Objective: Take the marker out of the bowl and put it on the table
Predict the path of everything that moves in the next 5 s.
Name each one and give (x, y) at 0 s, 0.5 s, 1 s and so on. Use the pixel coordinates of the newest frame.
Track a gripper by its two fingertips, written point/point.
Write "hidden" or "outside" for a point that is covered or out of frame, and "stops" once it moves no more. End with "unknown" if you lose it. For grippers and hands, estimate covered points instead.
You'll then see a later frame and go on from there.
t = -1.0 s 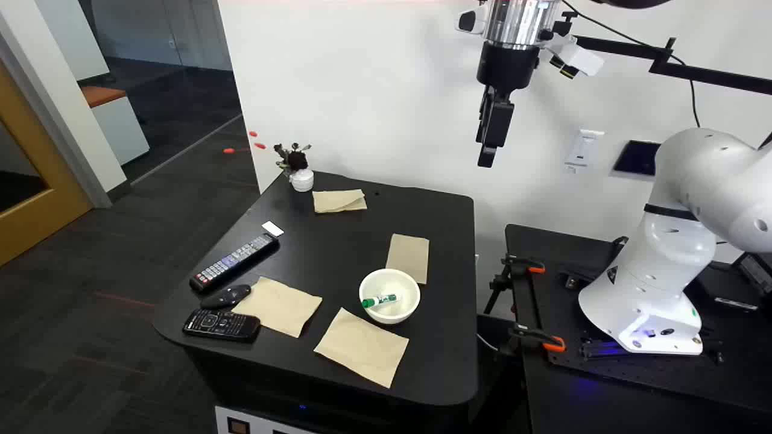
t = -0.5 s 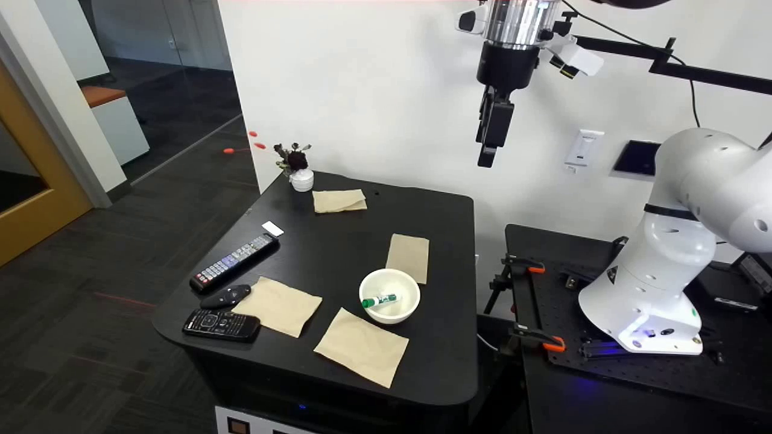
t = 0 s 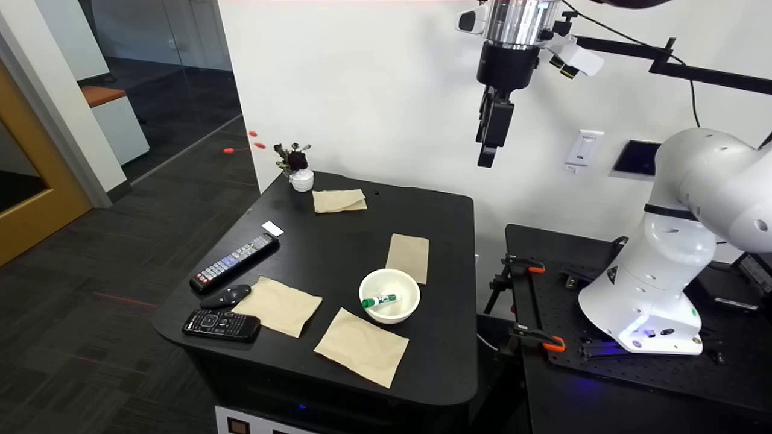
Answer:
gripper: (479, 142)/(483, 164) (467, 158)/(473, 181) (439, 189)/(452, 212) (439, 198)/(452, 223) (429, 209)/(444, 238) (413, 241)/(436, 271) (396, 257)/(420, 286) (385, 267)/(407, 294) (379, 275)/(396, 297) (373, 285)/(389, 304) (377, 298)/(382, 304)

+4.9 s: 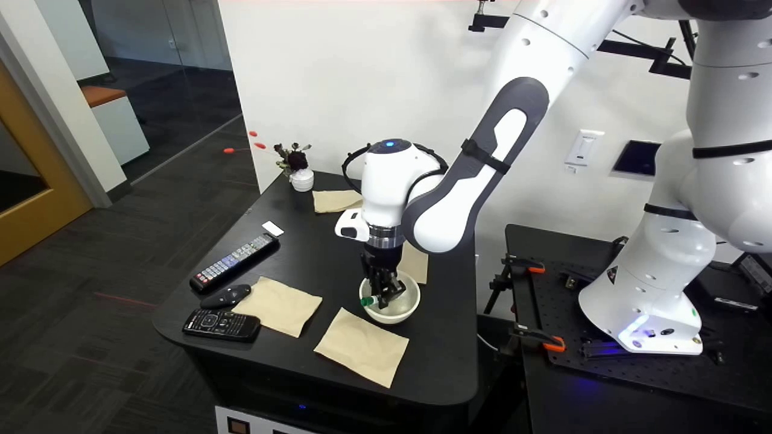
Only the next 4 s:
green-capped marker: (379, 300) (374, 290) (368, 244) (382, 215) (387, 222) (379, 237) (374, 242) (370, 245) (368, 247)
gripper: (376, 296)/(383, 305) (372, 292)/(376, 298) (364, 243)/(367, 249) (379, 209)/(379, 214) (386, 220)/(385, 225) (379, 238)/(377, 243) (372, 233)/(368, 241) (375, 220)/(365, 240) (378, 216)/(367, 238)

